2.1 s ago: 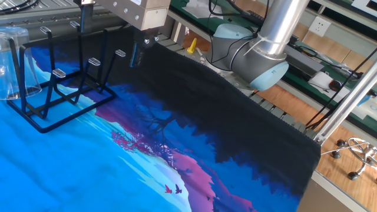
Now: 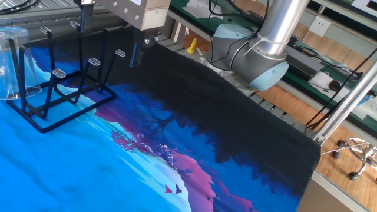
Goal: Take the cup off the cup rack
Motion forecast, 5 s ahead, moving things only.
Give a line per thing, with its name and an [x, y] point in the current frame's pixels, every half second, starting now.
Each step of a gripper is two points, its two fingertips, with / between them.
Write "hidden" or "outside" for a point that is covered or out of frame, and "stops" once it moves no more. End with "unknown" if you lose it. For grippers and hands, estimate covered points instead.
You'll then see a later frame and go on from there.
robot gripper: [86, 32]/[134, 67] [86, 32]/[134, 67] [86, 32]/[134, 67] [91, 37]/[138, 66] [98, 42]/[143, 65] [108, 45]/[138, 59] [115, 47]/[128, 52] [115, 46]/[121, 49] [111, 43]/[117, 46] [108, 43]/[114, 46] [107, 44]/[113, 46]

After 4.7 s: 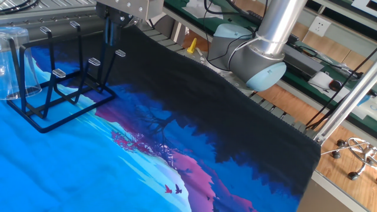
robot gripper: [107, 44]/[113, 46] [107, 44]/[113, 46] [110, 44]/[116, 47] [115, 44]/[120, 47] [122, 45]/[127, 47] [126, 44]/[132, 46] [122, 47]/[128, 50] [114, 39]/[120, 42] outside outside outside

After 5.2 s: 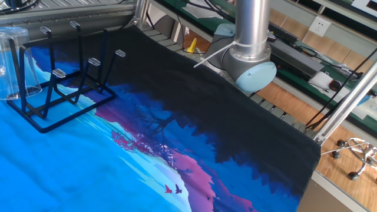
robot gripper: outside outside outside outside outside outside [0, 12]/[8, 22] [0, 21]/[3, 31] [0, 26]/[10, 36] [0, 30]/[15, 41] [0, 33]/[19, 44]

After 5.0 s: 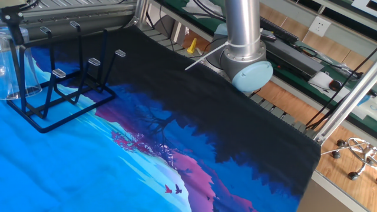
clear glass mug: [16, 64] [16, 64] [16, 63] [16, 60] [15, 48] [15, 34] [15, 22] [14, 15] [14, 15] [13, 10] [12, 8]
robot gripper: [0, 33]/[19, 44] [2, 35]/[18, 44] [3, 35]/[18, 43] [3, 32]/[17, 39] [1, 18]/[15, 25] [0, 6]/[12, 13] outside outside outside outside outside

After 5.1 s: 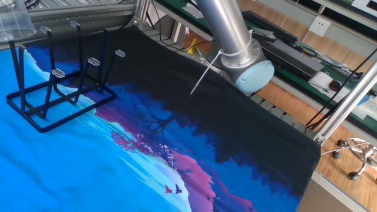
clear glass mug: [12, 8] [9, 2] [14, 4] [26, 8] [31, 9] [36, 9] [38, 9] [34, 9] [31, 9] [48, 17] [68, 28]

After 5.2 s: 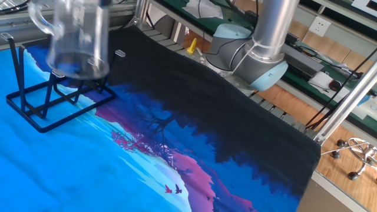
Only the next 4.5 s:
clear glass mug: [77, 32] [98, 53] [121, 101] [128, 121] [128, 125] [129, 128] [131, 130] [134, 131] [138, 133] [141, 136]
robot gripper: [66, 0]/[104, 7] [87, 16]/[126, 34] [113, 71]/[151, 89] [123, 94]/[158, 115] [123, 100]/[156, 122] [121, 103]/[155, 124] [122, 104]/[157, 124] [124, 105]/[159, 125] [124, 106]/[163, 126] [123, 104]/[166, 127]

